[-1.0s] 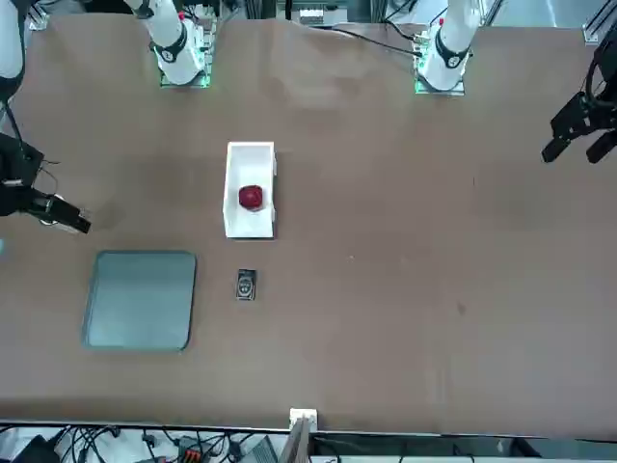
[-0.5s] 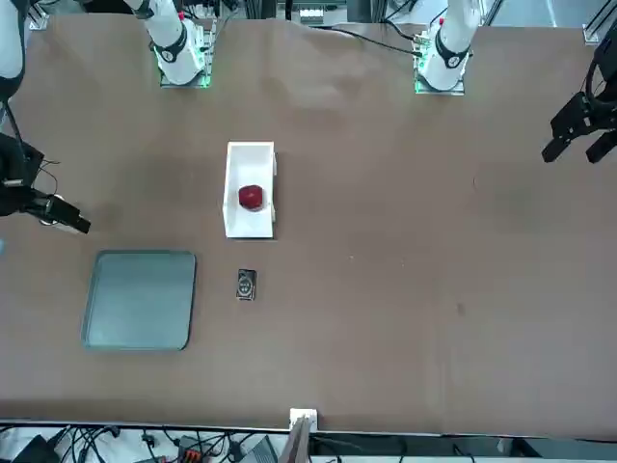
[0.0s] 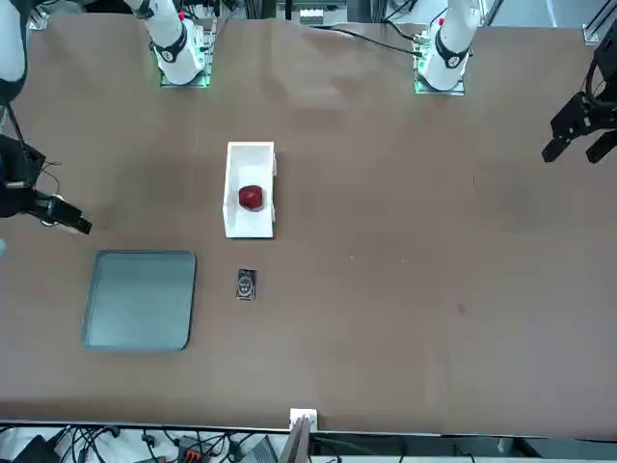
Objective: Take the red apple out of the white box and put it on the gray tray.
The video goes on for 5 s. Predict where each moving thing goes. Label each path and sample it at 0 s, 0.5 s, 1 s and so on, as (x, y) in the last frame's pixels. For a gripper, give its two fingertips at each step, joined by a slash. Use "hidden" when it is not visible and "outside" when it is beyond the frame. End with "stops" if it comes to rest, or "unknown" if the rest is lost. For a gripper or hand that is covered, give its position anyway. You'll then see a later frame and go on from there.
left gripper: (90, 231)/(81, 215) (113, 243)/(110, 229) (152, 261)/(159, 251) (174, 263)/(187, 255) (204, 245)/(216, 238) (227, 228)/(238, 222) (233, 217)/(243, 208) (236, 213)/(246, 196) (239, 215)/(249, 193) stops

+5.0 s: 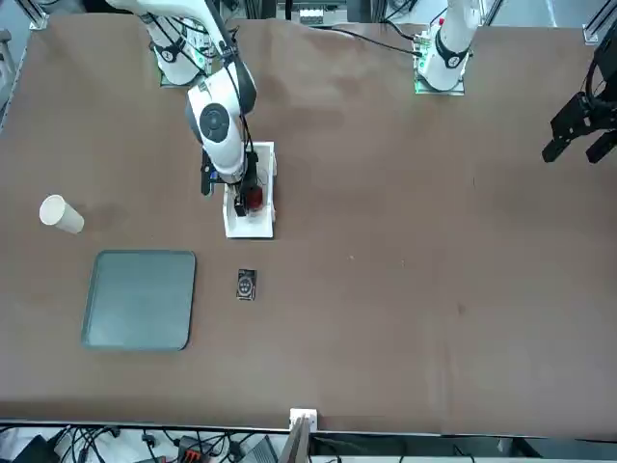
red apple: (251, 197) (251, 198) (251, 199) (241, 202) (202, 213) (164, 223) (145, 246) (133, 273) (130, 286) (134, 304) (154, 309)
left gripper: (241, 215)/(251, 190) (242, 217)/(251, 191) (242, 218)/(251, 191) (234, 222)/(242, 194) (199, 234)/(201, 202) (163, 246)/(161, 209) (147, 266)/(143, 233) (138, 288)/(132, 262) (140, 293)/(129, 268) (138, 299)/(123, 263) (122, 293)/(104, 249)

